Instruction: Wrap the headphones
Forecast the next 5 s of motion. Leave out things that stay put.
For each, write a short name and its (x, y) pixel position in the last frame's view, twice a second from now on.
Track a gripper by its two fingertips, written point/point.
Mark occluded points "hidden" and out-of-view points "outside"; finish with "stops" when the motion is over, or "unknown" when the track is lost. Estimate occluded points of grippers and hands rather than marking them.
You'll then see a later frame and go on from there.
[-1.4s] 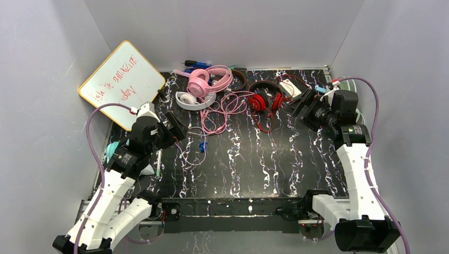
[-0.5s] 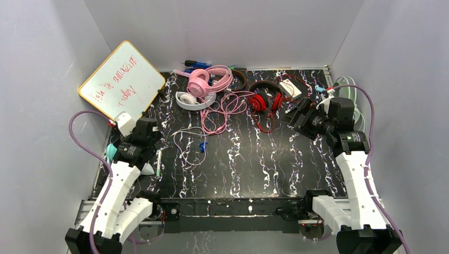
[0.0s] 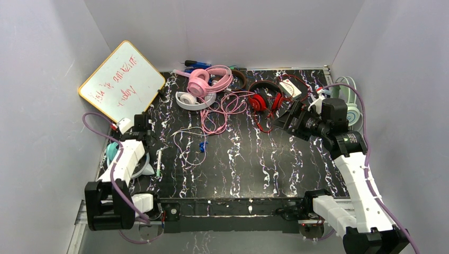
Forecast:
teal cat-ear headphones: (129, 157) (150, 140) (170, 123) (191, 106) (232, 139) (228, 159) stops
white pen with green tip: (159, 163) (163, 161) (168, 160) (172, 159) hidden hidden hidden (173, 159) (173, 159) hidden hidden
robot's left gripper: (137, 157)/(150, 142) (148, 155)/(149, 154) (128, 111)/(128, 110) (203, 94)/(203, 94) (252, 145)/(253, 146) (238, 172)/(245, 178) (215, 170)/(235, 170) (212, 182)/(224, 172) (204, 179)/(214, 167) (204, 179)/(211, 168) (213, 175)/(215, 173)
robot's right gripper: (272, 122)/(286, 130) (272, 122)/(286, 129) (272, 122)/(286, 129) (267, 120)/(280, 126) (274, 123)/(289, 130) (279, 128)/(297, 136) (278, 130)/(295, 138) (274, 131)/(290, 138) (272, 134)/(287, 140) stops

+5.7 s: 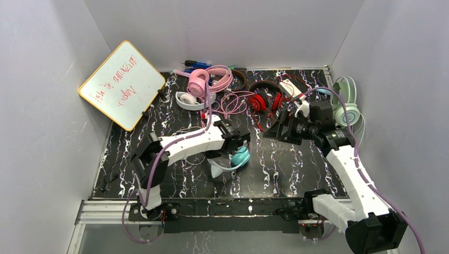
teal cat-ear headphones: (228, 152) (224, 146) (226, 147) (229, 153) (230, 157) (233, 159) (234, 160) (232, 159) (231, 161) (231, 162) (226, 157)
robot's left gripper: (207, 154)/(207, 154) (200, 142)/(201, 142) (201, 141)/(202, 141) (209, 143)/(210, 143) (217, 149)/(217, 149) (219, 150)/(220, 150) (219, 147)/(219, 147) (212, 145)/(222, 150) (208, 143)/(221, 151) (212, 145)/(220, 151) (212, 145)/(212, 146)
robot's right gripper: (264, 134)/(278, 139) (249, 138)/(263, 138) (245, 132)/(256, 128) (240, 134)/(251, 127) (237, 140)/(249, 132) (235, 143)/(244, 136) (236, 141)/(239, 139) (237, 141)/(241, 139) (236, 142)/(239, 140) stops

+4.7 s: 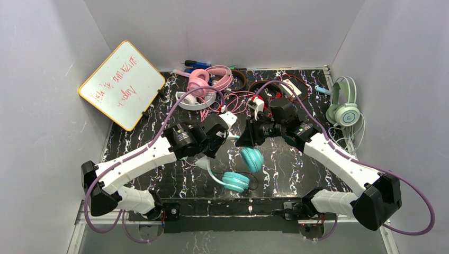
teal cat-ear headphones: (231, 162) (224, 154) (217, 138) (210, 92) (203, 79) (190, 74) (179, 71) (177, 71) (177, 72) (175, 72) (170, 70)
robot's left gripper: (215, 147)/(216, 148) (206, 145)/(206, 145) (192, 130)/(192, 131) (181, 87)/(182, 87) (173, 75)/(174, 75) (163, 75)/(163, 75) (151, 73)/(151, 73) (150, 76)/(151, 76) (153, 76)/(154, 76) (149, 77)/(150, 76) (145, 74)/(146, 73)
robot's right gripper: (236, 144)/(239, 142) (236, 141)/(247, 134) (251, 139)/(266, 131) (244, 146)/(256, 138) (217, 158)/(225, 145) (206, 156)/(214, 143) (193, 147)/(200, 134) (212, 142)/(221, 131) (215, 160)/(222, 148) (195, 146)/(198, 138) (186, 113)/(186, 113)

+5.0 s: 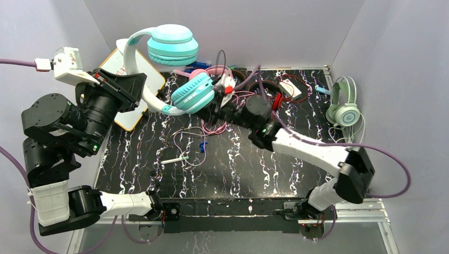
teal cat-ear headphones: (169, 69) (156, 66) (183, 74) (211, 102) (216, 113) (211, 115) (211, 118) (210, 119) (209, 126) (211, 134) (213, 135)
robot's left gripper: (144, 73)/(145, 73) (134, 70)/(135, 69) (155, 75)/(156, 75) (186, 98)/(187, 97) (191, 113)/(191, 112) (187, 125)/(187, 124) (188, 129)/(188, 129) (191, 128)/(191, 128) (189, 131)/(190, 131) (191, 131)/(192, 131) (193, 129)/(194, 129)
robot's right gripper: (187, 107)/(187, 107) (218, 80)/(218, 80) (249, 107)/(249, 107) (247, 144)/(266, 135) (247, 152)/(264, 145) (247, 149)/(265, 146) (240, 148)/(251, 145) (238, 146)/(246, 144) (250, 126)/(250, 126) (231, 117)/(232, 116) (229, 115)/(232, 112)

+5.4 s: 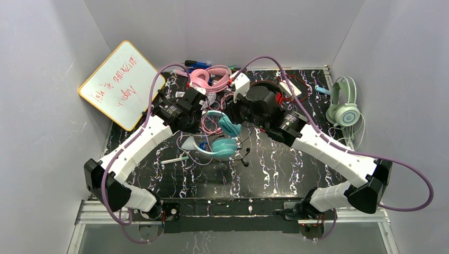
teal cat-ear headphones: (214, 134) (215, 137) (216, 140) (217, 143) (219, 144) (217, 133) (216, 123) (214, 111) stops
robot's left gripper: (194, 128)/(195, 129) (199, 131)/(199, 131) (195, 133)/(196, 133) (198, 135)/(198, 135) (201, 138)/(202, 138) (205, 137)/(205, 137) (193, 123)/(194, 123) (191, 116)/(191, 116) stops
robot's right gripper: (223, 111)/(228, 107) (220, 114)/(223, 112) (225, 109)/(226, 108) (225, 113)/(226, 111) (234, 113)/(238, 110) (242, 110)/(248, 108) (258, 126)/(269, 123) (257, 140)/(272, 136) (262, 137)/(280, 136) (257, 140)/(271, 135) (253, 135)/(258, 133)

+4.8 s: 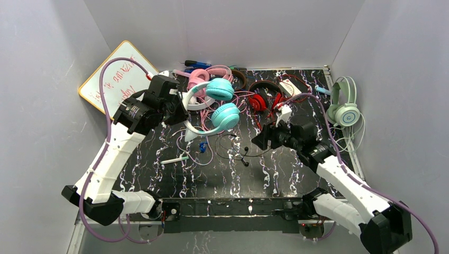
teal cat-ear headphones: (211, 107) (215, 115) (224, 127) (230, 134) (235, 137) (241, 137) (247, 138) (247, 139) (243, 135) (245, 124) (248, 118)
robot's left gripper: (188, 115)/(189, 115) (194, 122)/(194, 122) (199, 125)/(200, 125) (207, 131)/(208, 131) (214, 134)/(215, 134) (220, 132)/(221, 132) (229, 133)/(229, 133) (224, 131)/(225, 131) (220, 127)/(221, 127) (221, 114)/(222, 114) (223, 113)/(224, 113)
robot's right gripper: (252, 139)/(263, 135) (258, 119)/(258, 119) (258, 96)/(258, 96) (245, 98)/(245, 98) (237, 106)/(237, 106) (236, 105)/(236, 104) (240, 104)/(241, 103) (250, 99)/(251, 99) (250, 102)/(251, 101) (240, 109)/(246, 105) (239, 118)/(244, 113)

